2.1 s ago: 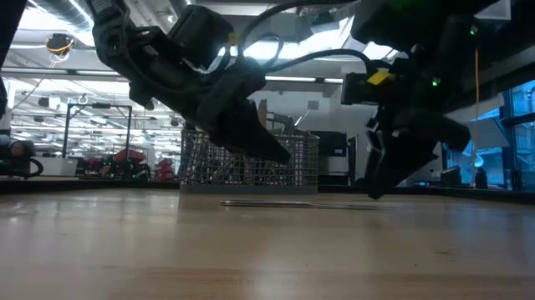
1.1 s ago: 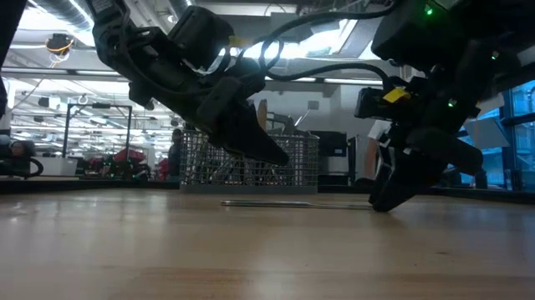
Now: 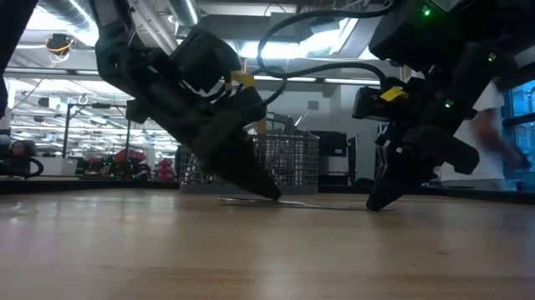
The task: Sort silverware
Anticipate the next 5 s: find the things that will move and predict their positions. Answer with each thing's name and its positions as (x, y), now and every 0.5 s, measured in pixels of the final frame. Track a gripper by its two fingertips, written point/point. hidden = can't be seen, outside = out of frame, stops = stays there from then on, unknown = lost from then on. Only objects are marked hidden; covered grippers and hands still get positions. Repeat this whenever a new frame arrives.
silver table knife: (307, 205) (303, 205) (301, 205) (298, 204) (293, 204) (291, 203) (285, 202) (287, 194) (289, 192) (301, 188) (318, 184)
robot's left gripper: (277, 194)/(278, 194) (276, 195)/(279, 194) (258, 213)/(258, 215) (255, 217)/(255, 218) (253, 219)/(253, 218) (253, 217)/(254, 214) (252, 213)/(253, 209) (265, 198)/(265, 194) (267, 195)/(268, 192) (270, 197)/(273, 185) (279, 169)/(280, 155)
robot's right gripper: (376, 217)/(376, 216) (372, 215)/(372, 215) (371, 214)/(370, 214) (366, 206)/(365, 206) (354, 187)/(351, 186) (367, 214)/(358, 203) (364, 215)/(358, 205) (367, 217)/(361, 210) (367, 217)/(366, 217) (376, 209)/(375, 209) (389, 197)/(389, 197)

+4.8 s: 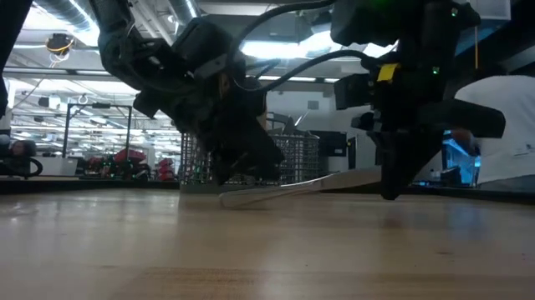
silver table knife: (308, 186) (326, 179) (324, 154) (314, 150) (310, 149) (310, 149) (312, 148) (314, 148) (317, 124) (305, 85) (280, 98)
robot's left gripper: (276, 175)/(278, 160) (286, 158)/(287, 143) (291, 112)/(290, 97) (291, 121)/(294, 117) (292, 139)/(298, 135) (326, 122)/(333, 118) (335, 128)/(337, 127) (338, 123)/(338, 123) (338, 112)/(338, 112) (313, 41)/(313, 41) (284, 64)/(284, 64)
robot's right gripper: (390, 200)/(390, 200) (409, 188)/(409, 188) (374, 129)/(374, 129) (358, 126)/(358, 126) (352, 126)/(352, 126) (353, 127)/(353, 127) (354, 127)/(354, 127) (357, 125)/(355, 125) (362, 110)/(355, 106) (366, 43)/(366, 40) outside/(383, 1)

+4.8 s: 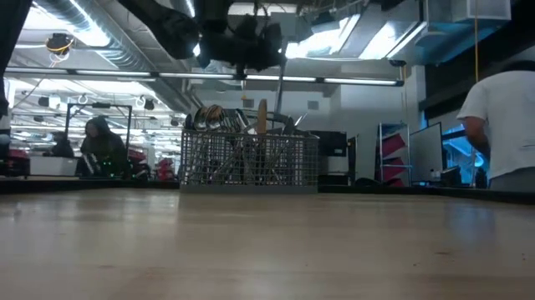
silver table knife: (280, 89) (280, 115) (281, 132) (279, 139) (273, 143) stops
robot's left gripper: (287, 53)/(287, 53) (291, 89)/(291, 89) (289, 109)/(292, 109) (280, 96)/(290, 90) (221, 18)/(227, 8) outside (124, 2)/outside (139, 49)/(132, 35) (138, 88)/(135, 77) stops
robot's right gripper: (381, 15)/(382, 15) (382, 0)/(382, 7) (390, 41)/(388, 50) (396, 60)/(393, 70) (402, 55)/(399, 65) (412, 53)/(411, 63) (414, 86)/(416, 94) (422, 93)/(422, 101) (426, 118)/(428, 124) stops

